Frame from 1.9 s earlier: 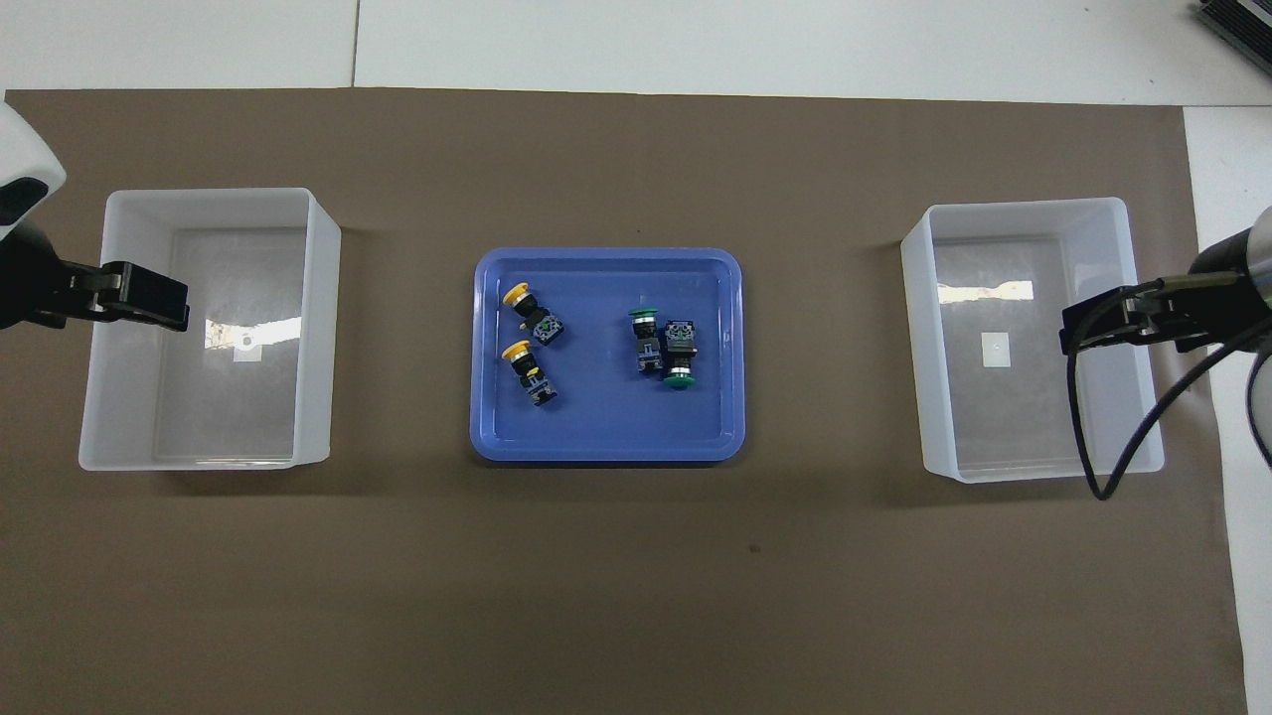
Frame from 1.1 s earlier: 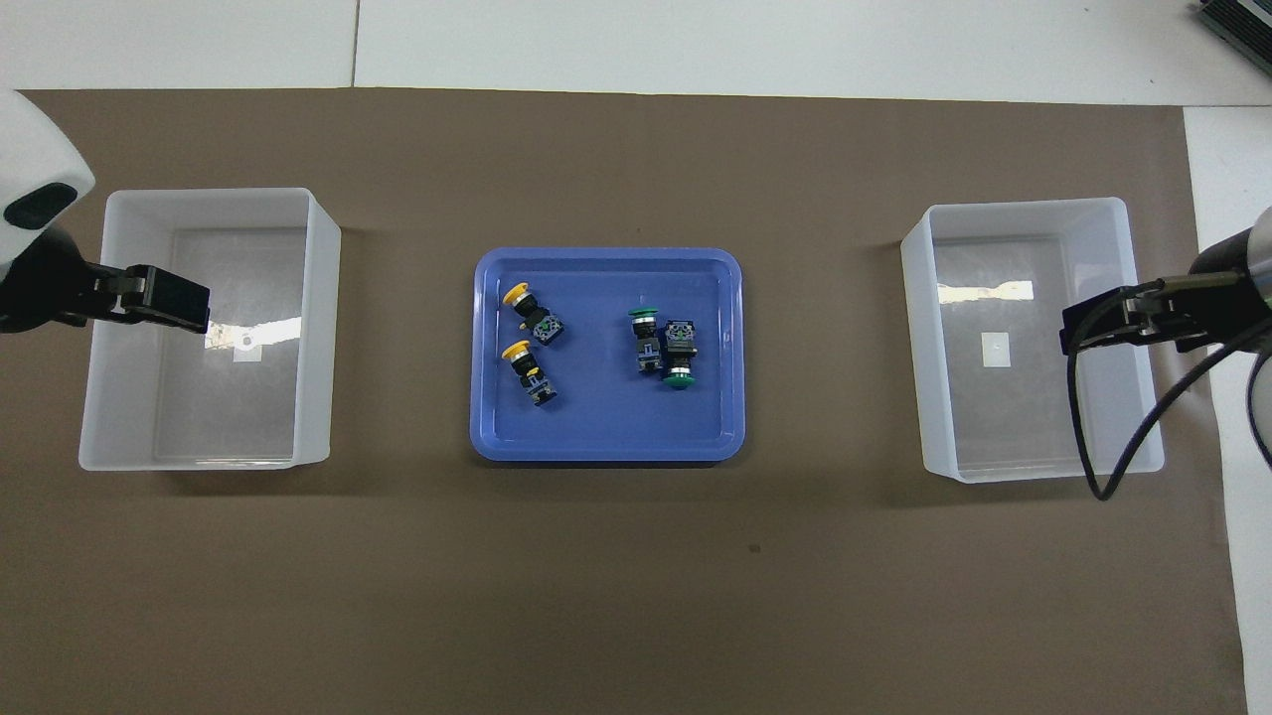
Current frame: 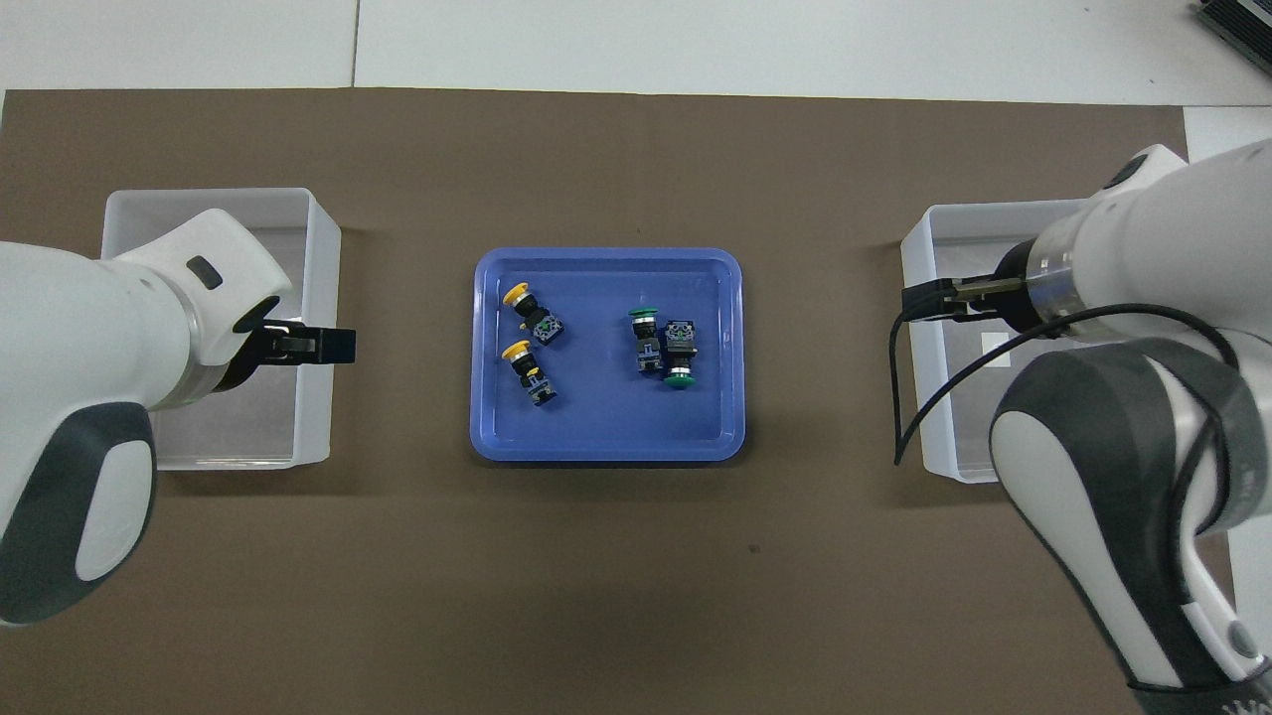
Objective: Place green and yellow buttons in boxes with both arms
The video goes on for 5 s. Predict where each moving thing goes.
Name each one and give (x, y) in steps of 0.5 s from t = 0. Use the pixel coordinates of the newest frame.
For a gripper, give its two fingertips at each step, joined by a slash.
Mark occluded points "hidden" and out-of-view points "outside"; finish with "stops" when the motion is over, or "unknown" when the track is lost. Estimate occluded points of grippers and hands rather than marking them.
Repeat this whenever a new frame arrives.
yellow push button: (529, 371) (529, 371) (529, 371) (529, 371) (529, 371) (529, 371) (529, 371) (529, 371) (524, 344) (467, 305) (420, 299)
green push button: (680, 353) (680, 353) (680, 353) (680, 353) (680, 353) (680, 353) (680, 353) (680, 353) (716, 334) (869, 299) (980, 297)
robot's left gripper: (344, 337)/(246, 334) (459, 310)/(379, 330) (485, 313)/(413, 346) (512, 346)/(444, 383) (560, 360)/(502, 398) (569, 358)/(514, 396) (559, 362)/(524, 387) (551, 368)/(532, 381) (538, 335)/(518, 349) (470, 299)/(444, 311) (400, 315)/(371, 321)
robot's right gripper: (990, 301)/(898, 305) (866, 285)/(785, 286) (772, 302)/(708, 304) (724, 315)/(663, 317) (714, 322)/(660, 323) (709, 324)/(665, 325) (711, 331)/(667, 332) (703, 335)/(674, 333) (751, 305)/(720, 301) (920, 271)/(886, 269) (1039, 286)/(1006, 290)

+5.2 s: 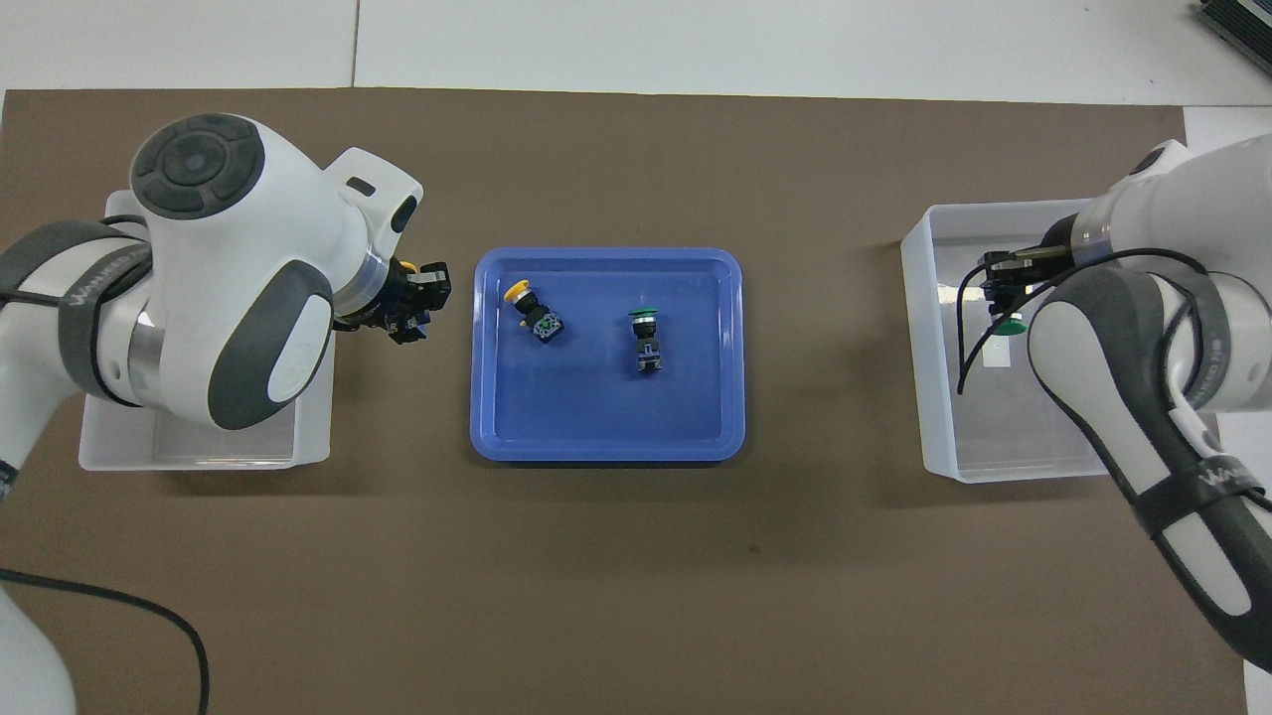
yellow push button: (407, 300) (230, 311) (218, 296) (239, 308) (258, 326) (264, 326) (264, 326) hidden hidden (264, 326) (264, 326)
green push button: (1008, 300) (1021, 332) (1013, 339) (1012, 340) hidden hidden (1012, 340) (1012, 340) (1012, 340) (1012, 340) hidden
green push button: (646, 340) (646, 340) (646, 340) (646, 340) (646, 340) (646, 340) (646, 340) hidden hidden (739, 276) (828, 254)
robot's left gripper: (363, 318)/(333, 323) (238, 326)/(207, 328) (240, 301)/(211, 302) (216, 315)/(188, 314) (236, 312)/(157, 306) (284, 293)/(204, 295) (371, 279)/(295, 299) (422, 247)/(355, 285) (463, 246)/(415, 286) (519, 270)/(474, 308) (549, 292)/(506, 326)
robot's right gripper: (1045, 295)/(1013, 300) (1033, 314)/(1003, 319) (1043, 314)/(993, 323) (1075, 288)/(1003, 301) (983, 267)/(907, 270) (834, 283)/(760, 284) (726, 316)/(655, 317) (691, 327)/(623, 334) (667, 336)/(641, 339) (725, 291)/(701, 291) (882, 247)/(855, 244)

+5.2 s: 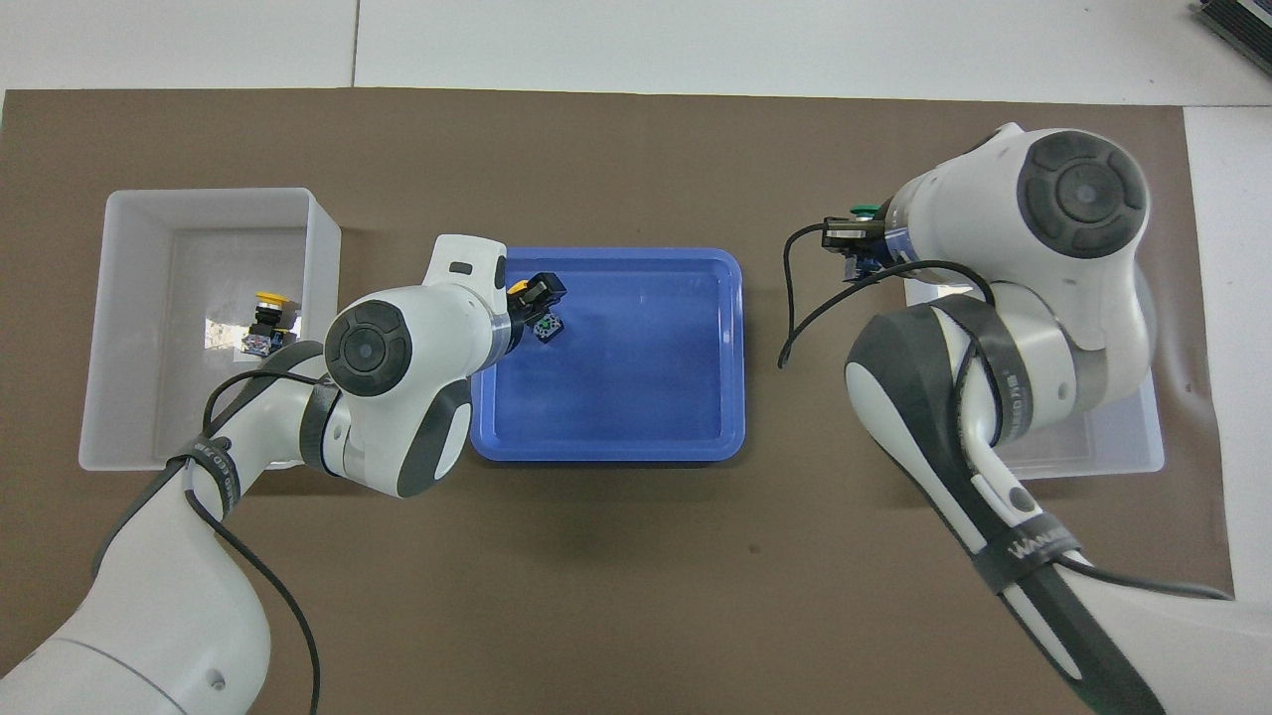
yellow push button: (533, 312) (533, 312) (537, 310) (537, 310) (527, 297) (459, 297) (382, 304) (302, 293) (207, 287) (141, 293) (161, 311)
green push button: (865, 244) (959, 260) (1002, 324) (987, 338) (992, 346) stops
robot's left gripper: (551, 295)/(508, 330) (558, 300)/(520, 332) (554, 306)/(529, 327) (555, 306)/(531, 326) (551, 301)/(526, 322) (482, 290)/(452, 310) (405, 311)/(368, 328) (333, 297)/(295, 309) (233, 296)/(194, 302) (149, 313)/(112, 312) (164, 314)/(111, 311)
robot's right gripper: (926, 253)/(898, 250) (1018, 289)/(991, 288) (1023, 329)/(998, 328) (994, 343)/(971, 342) (1011, 351)/(988, 349) (1016, 350)/(993, 348) (1011, 349)/(970, 348) (1061, 319)/(985, 317) (1093, 300)/(1006, 299) (1168, 307)/(1066, 305) (1182, 334)/(1077, 330)

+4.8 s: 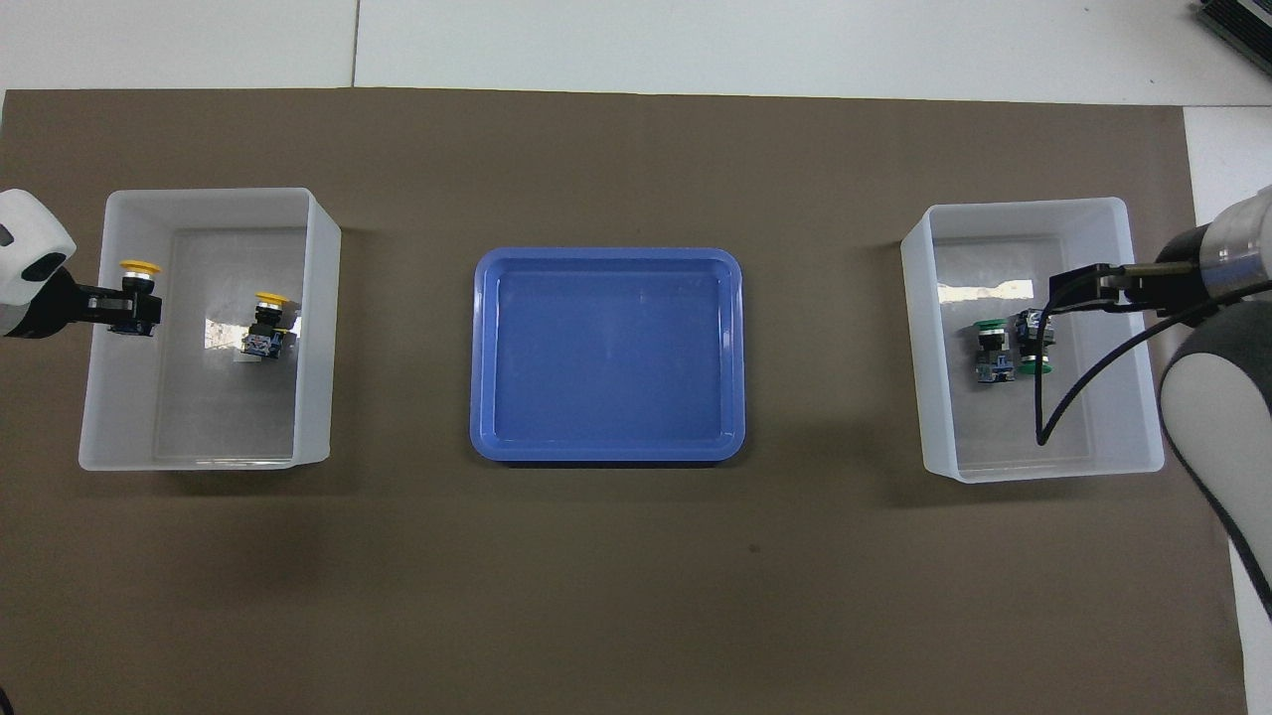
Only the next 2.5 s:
yellow push button: (135, 298) (191, 327) stops
robot's left gripper: (154, 315)/(114, 313) (163, 311)/(92, 307) (110, 275)/(12, 267) (182, 271)/(80, 272) (183, 290)/(73, 291) (196, 291)/(86, 295)

